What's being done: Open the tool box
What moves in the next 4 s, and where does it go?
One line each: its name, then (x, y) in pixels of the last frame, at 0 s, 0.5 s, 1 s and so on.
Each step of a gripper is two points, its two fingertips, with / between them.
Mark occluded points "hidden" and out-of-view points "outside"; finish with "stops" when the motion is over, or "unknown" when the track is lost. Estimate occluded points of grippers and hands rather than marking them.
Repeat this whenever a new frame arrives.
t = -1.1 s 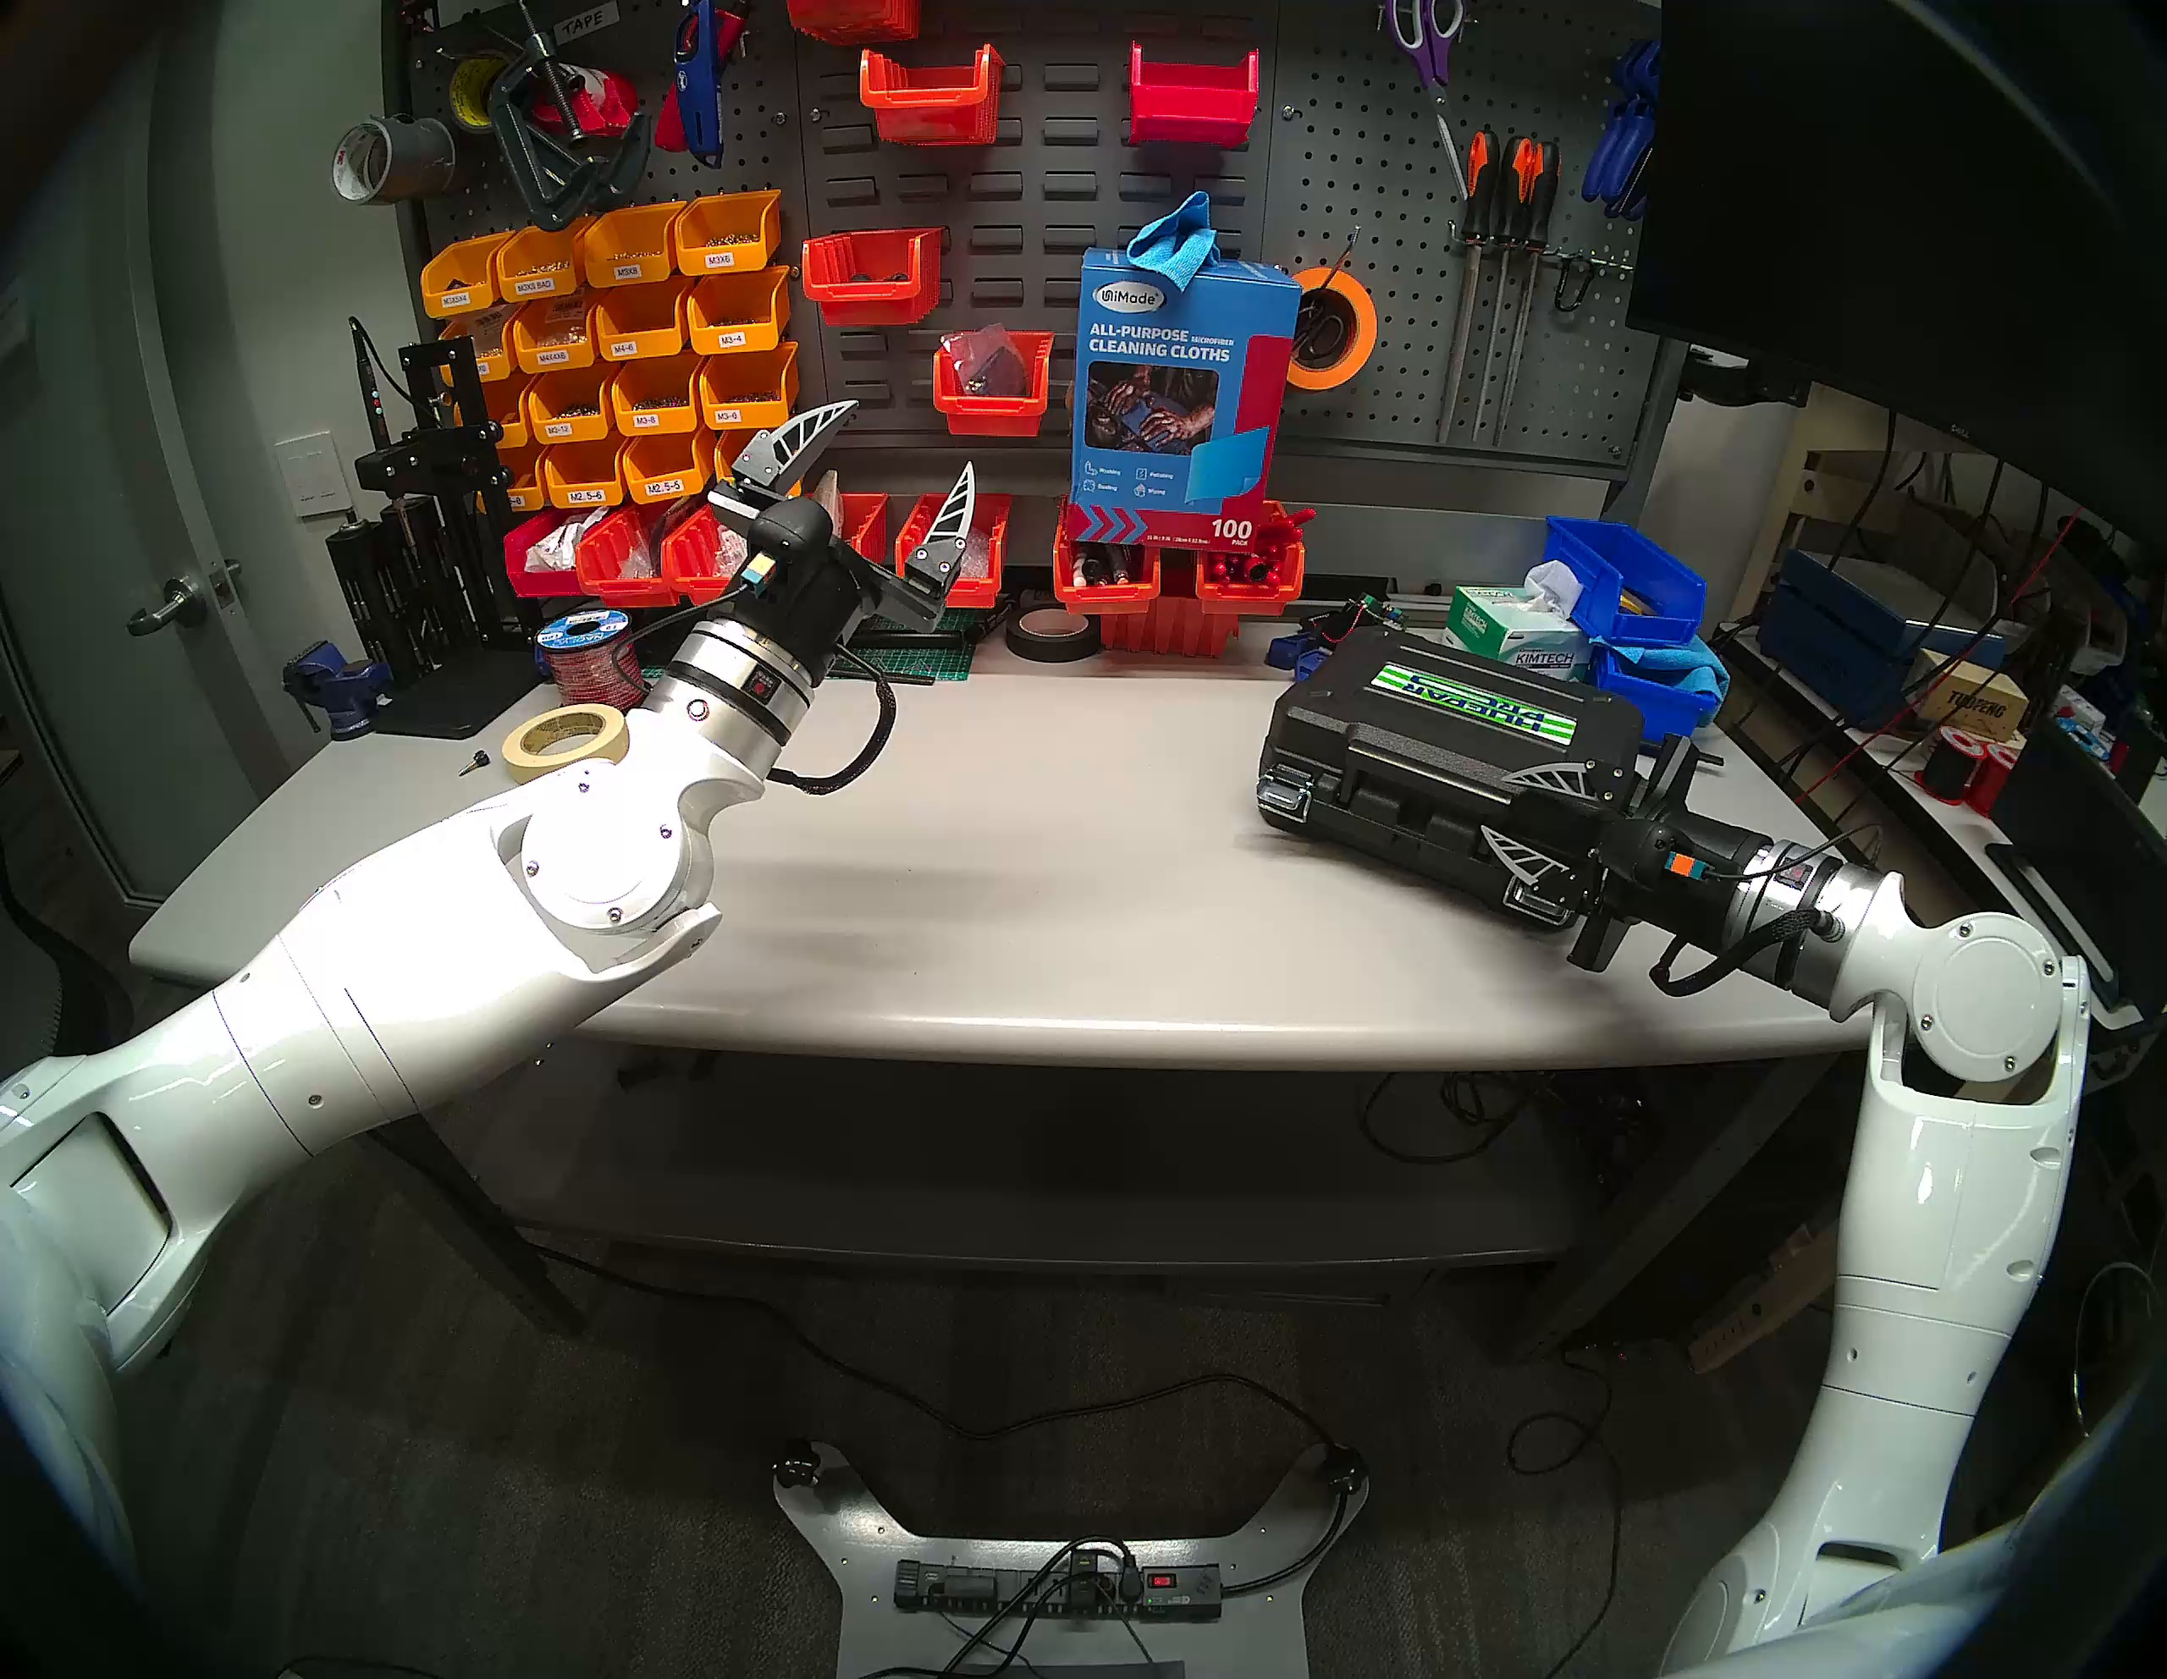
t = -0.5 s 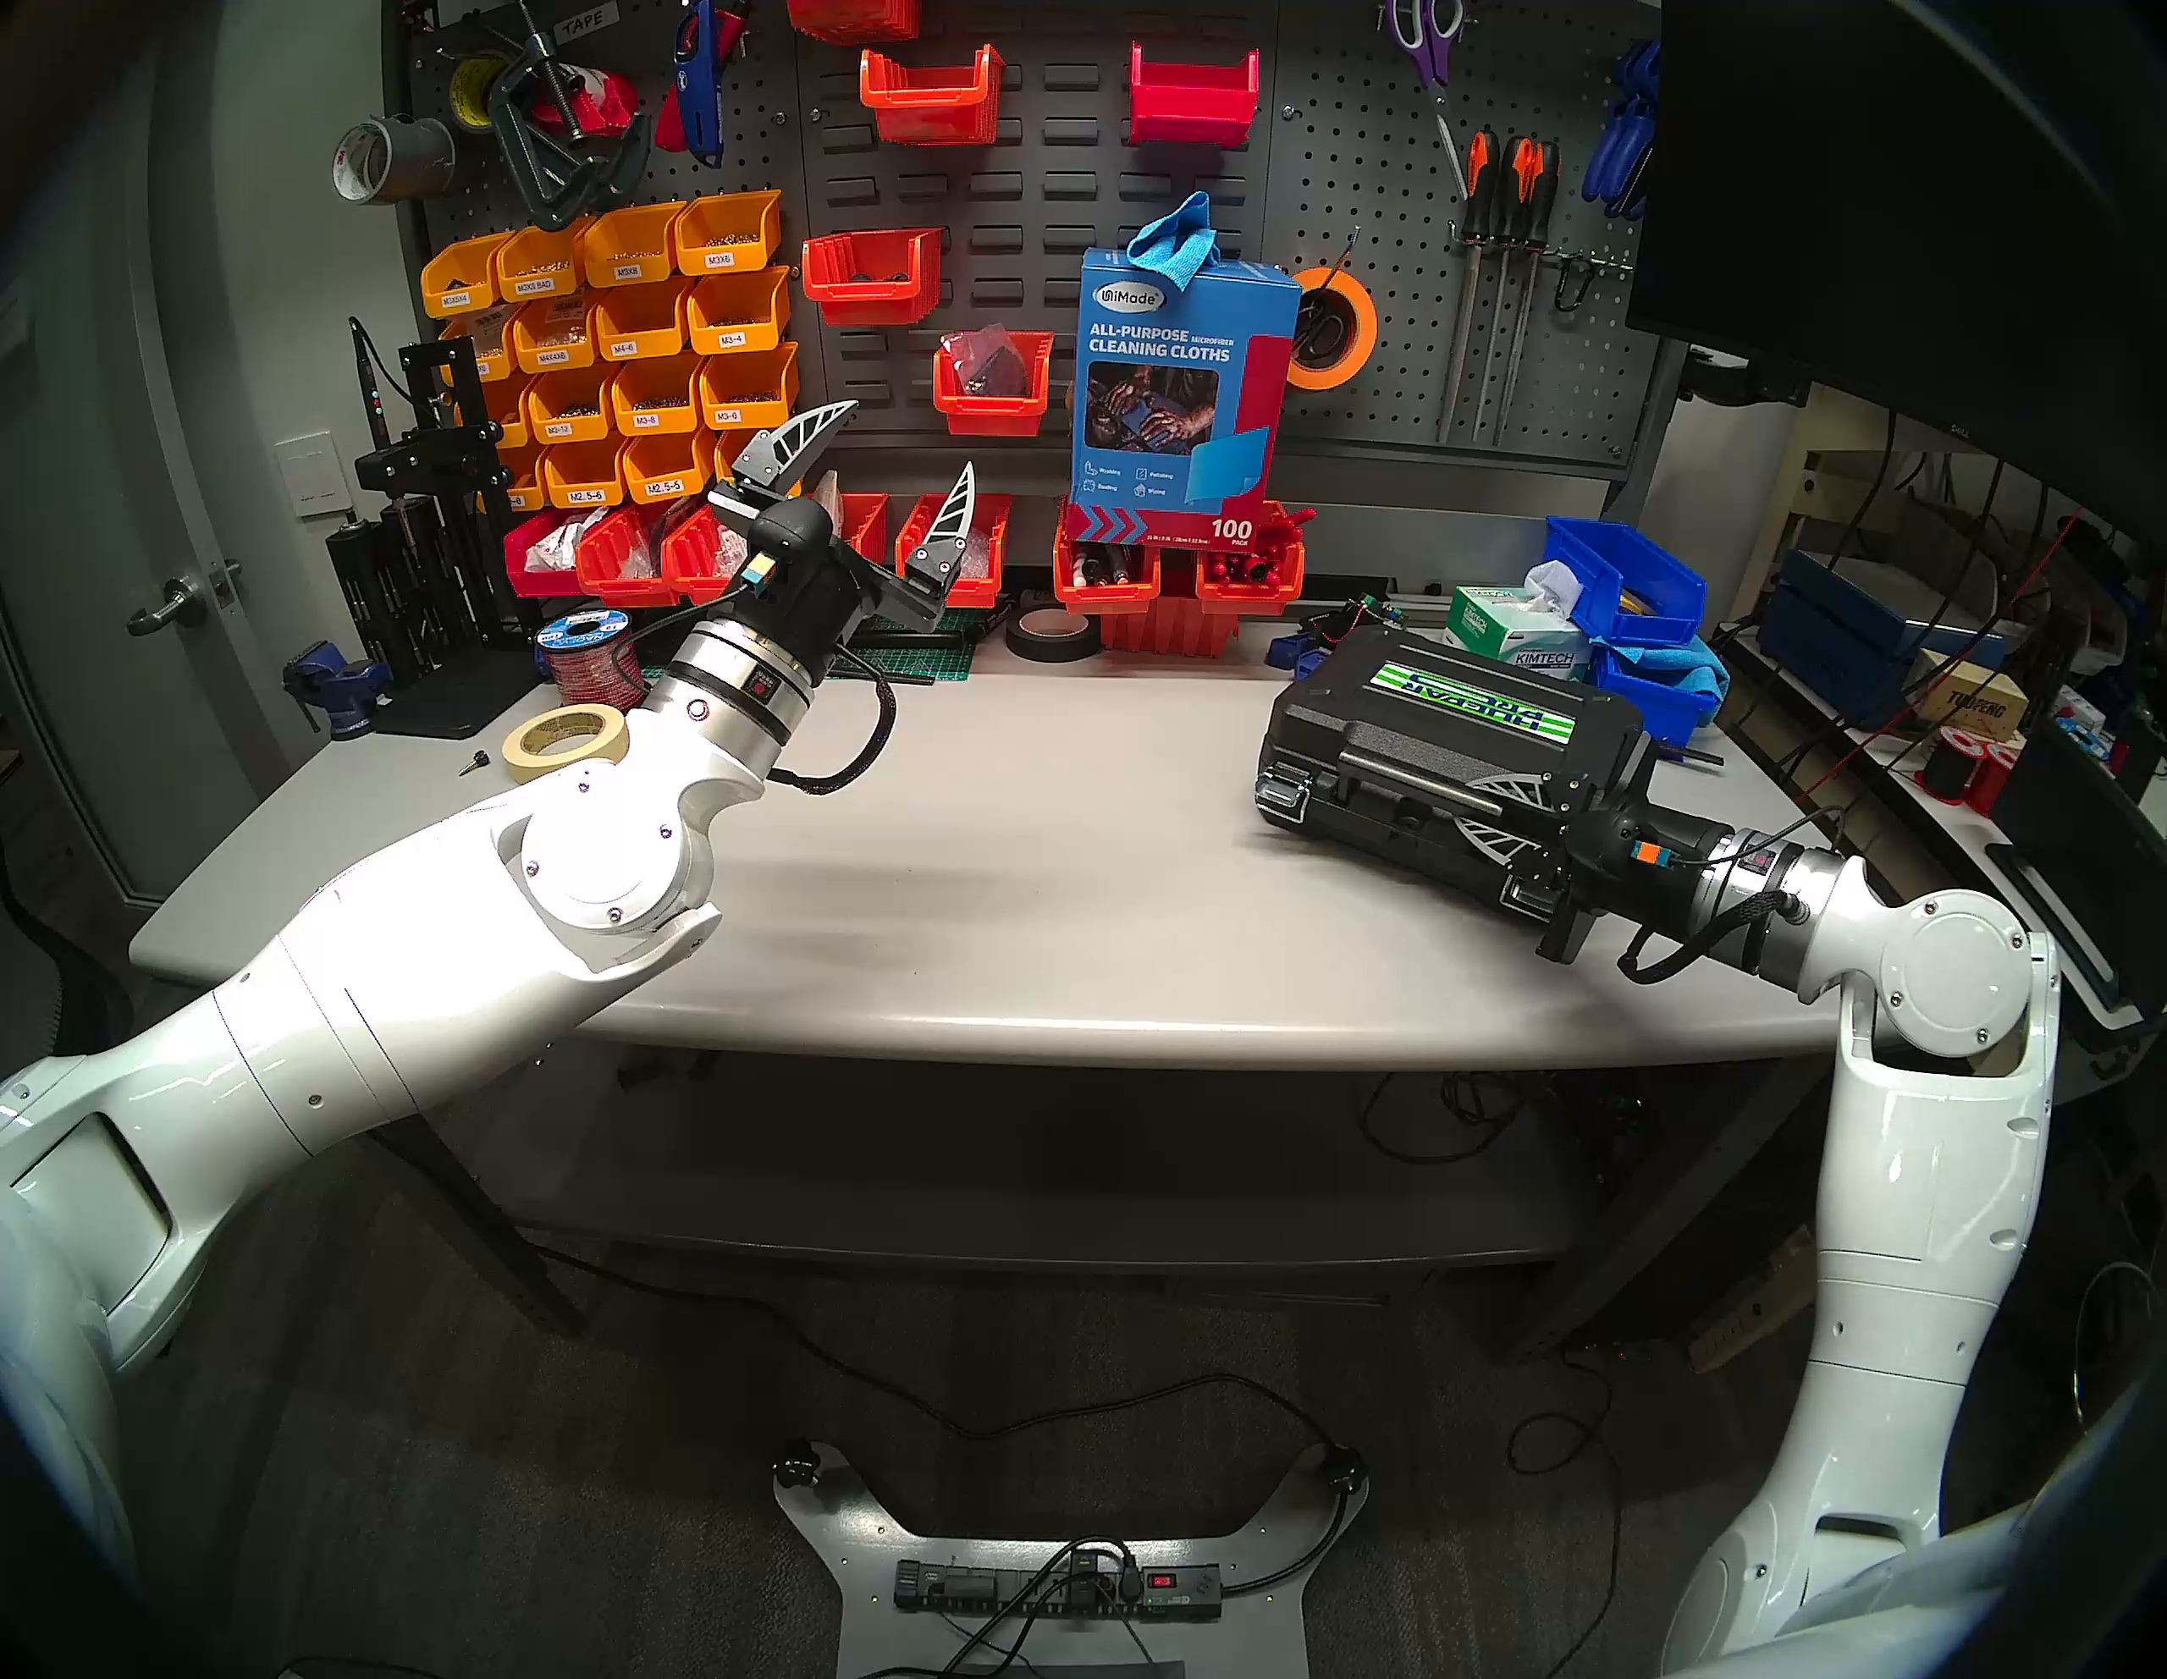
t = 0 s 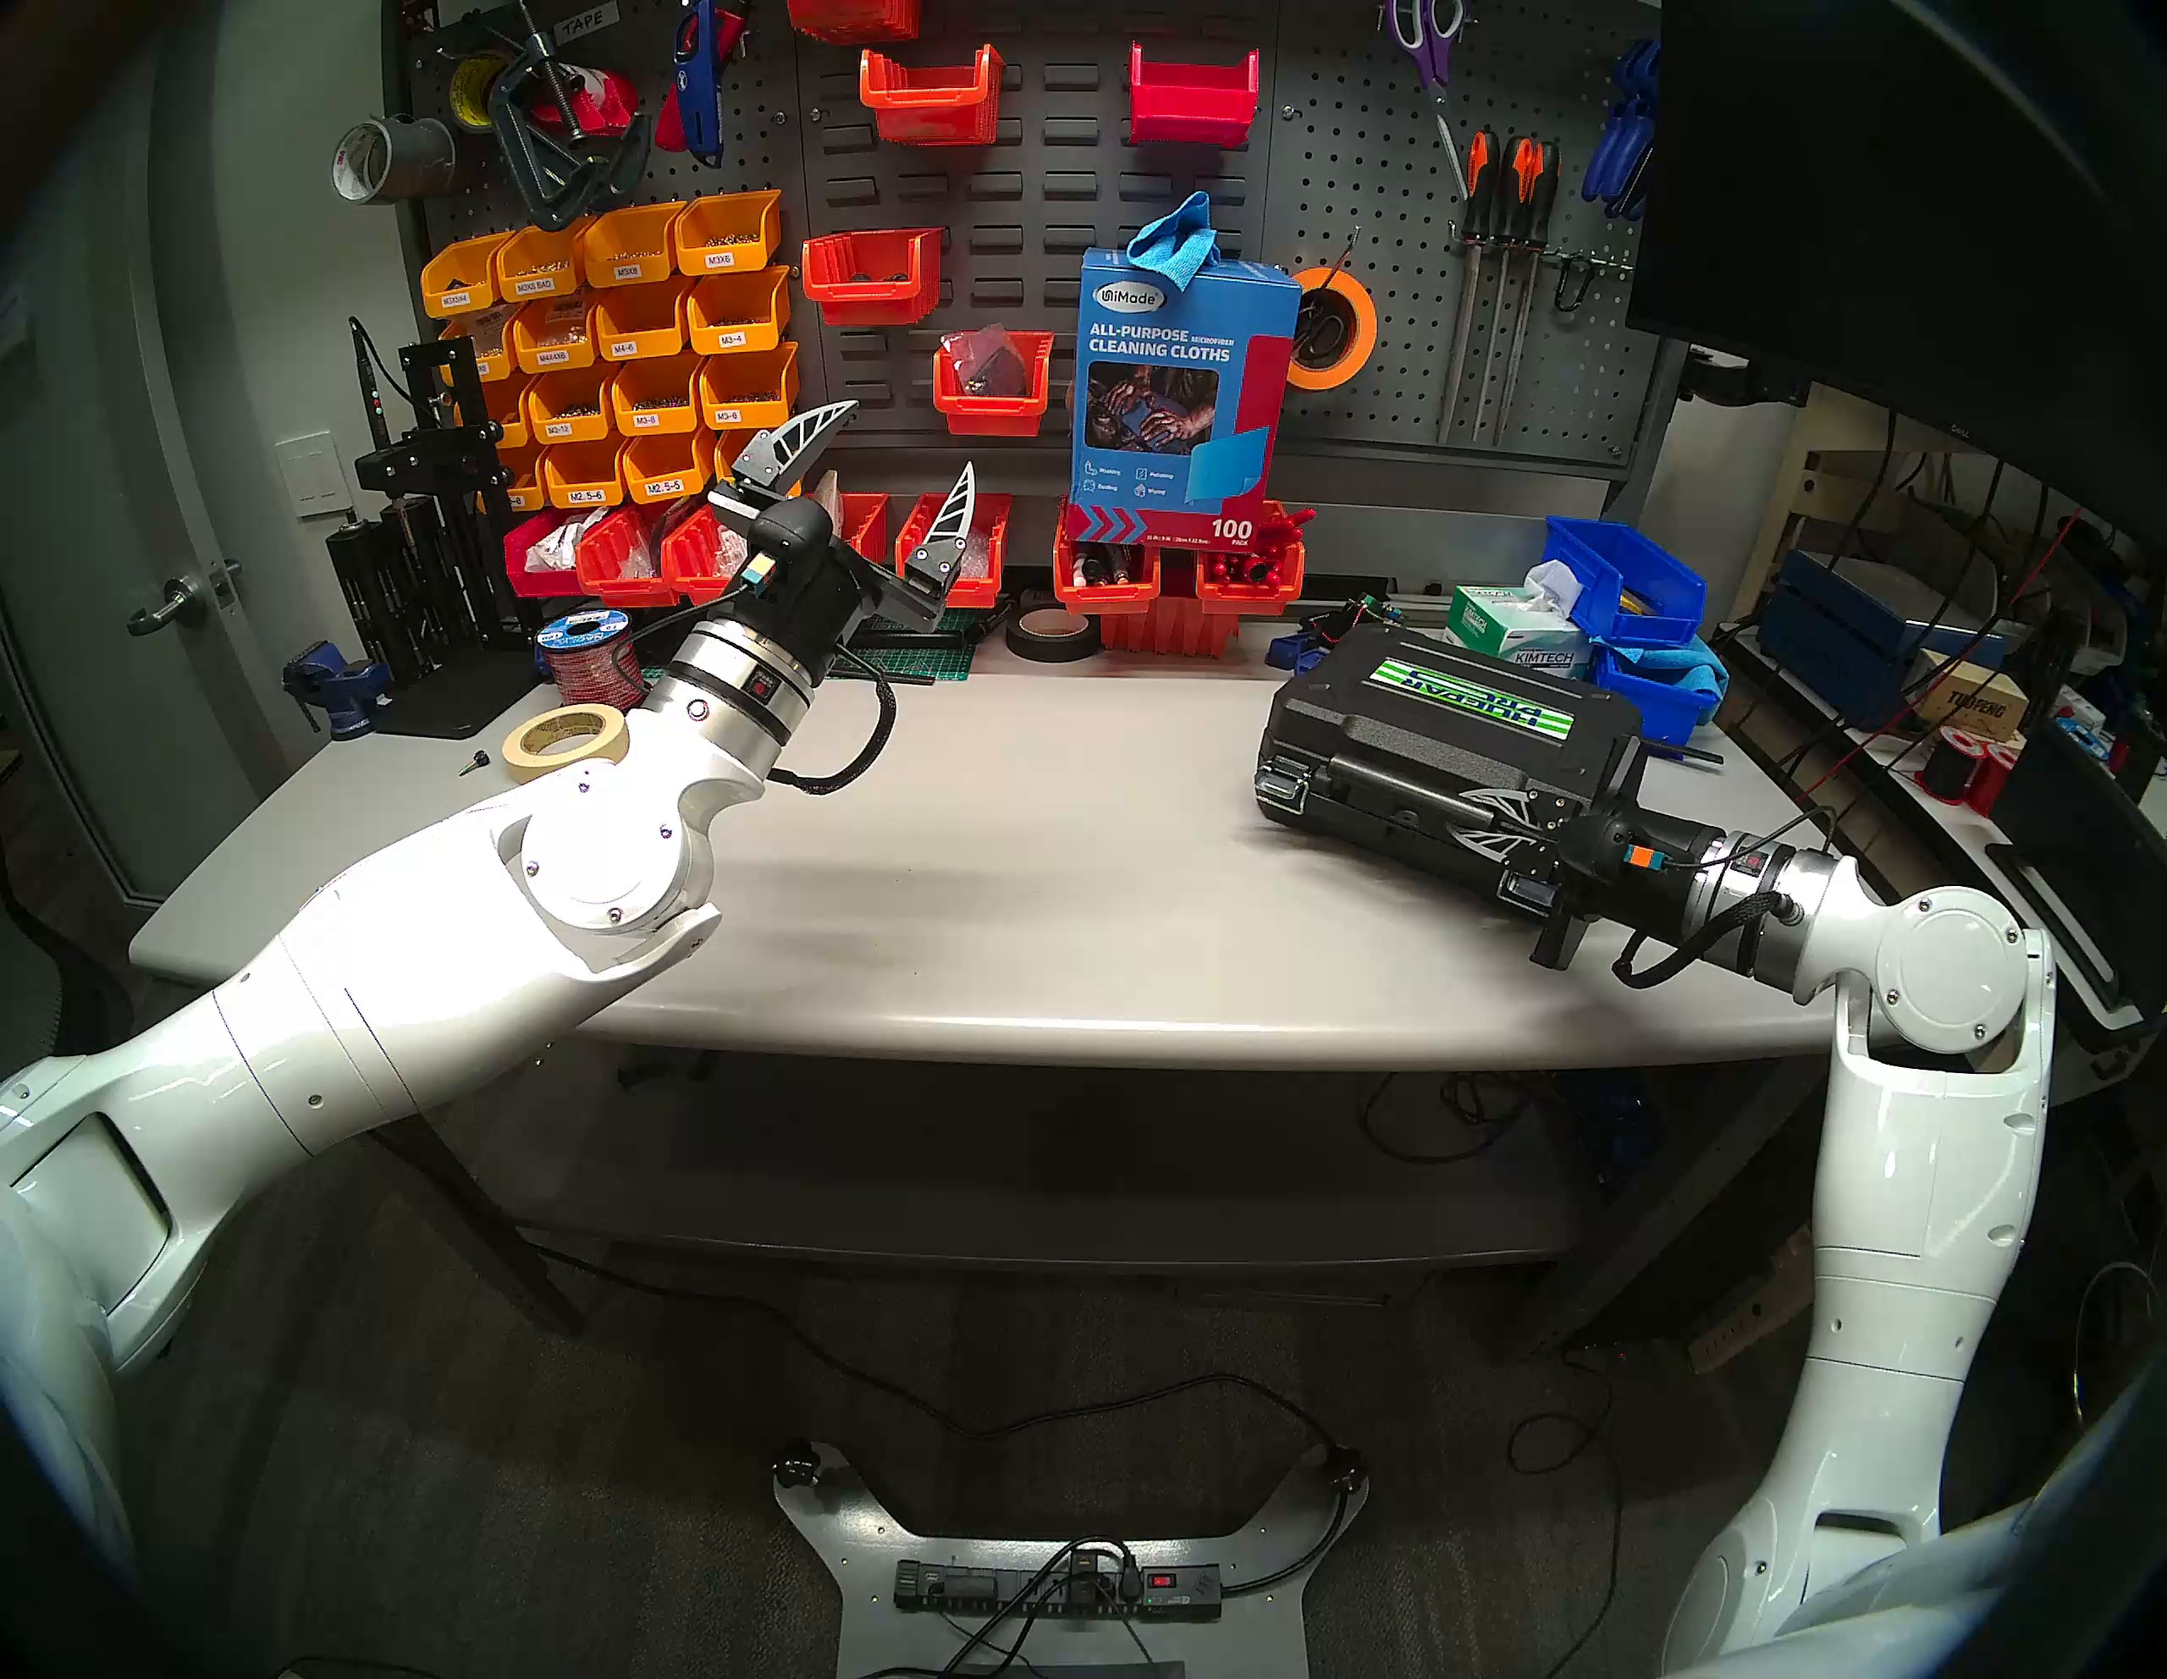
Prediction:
black plastic tool box: (1446, 758) (1440, 753) (1458, 743) (1520, 760) (1545, 762) (1513, 789) (1472, 812) (1436, 819) (1439, 819)
robot's right gripper: (1508, 824)/(1504, 834) (1537, 731)/(1532, 741) (1630, 544)/(1624, 553) (1761, 474)/(1757, 478) (1800, 551)/(1798, 552) (1779, 681)/(1777, 682) (1732, 746)/(1729, 747) (1737, 704)/(1639, 708) (1797, 501)/(1692, 510)

